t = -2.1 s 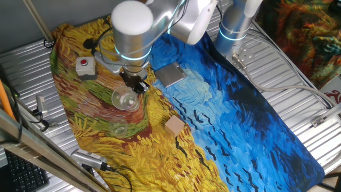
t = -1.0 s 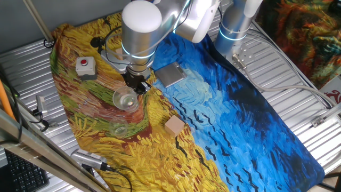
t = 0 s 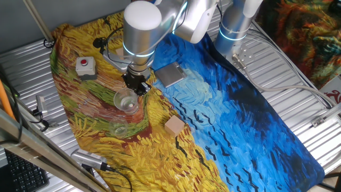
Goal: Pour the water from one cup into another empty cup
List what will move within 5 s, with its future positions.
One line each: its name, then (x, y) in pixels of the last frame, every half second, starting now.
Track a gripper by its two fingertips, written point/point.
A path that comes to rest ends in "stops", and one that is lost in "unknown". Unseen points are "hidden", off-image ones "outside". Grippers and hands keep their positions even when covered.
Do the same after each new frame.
gripper: (137, 96)/(134, 94) (137, 96)/(134, 94) (137, 97)/(134, 95) (137, 98)/(134, 96) (137, 98)/(135, 96) (138, 99)/(135, 97) (138, 99)/(135, 97) (138, 99)/(135, 97) (138, 99)/(135, 97) (140, 100)/(133, 96) (144, 100)/(129, 92)

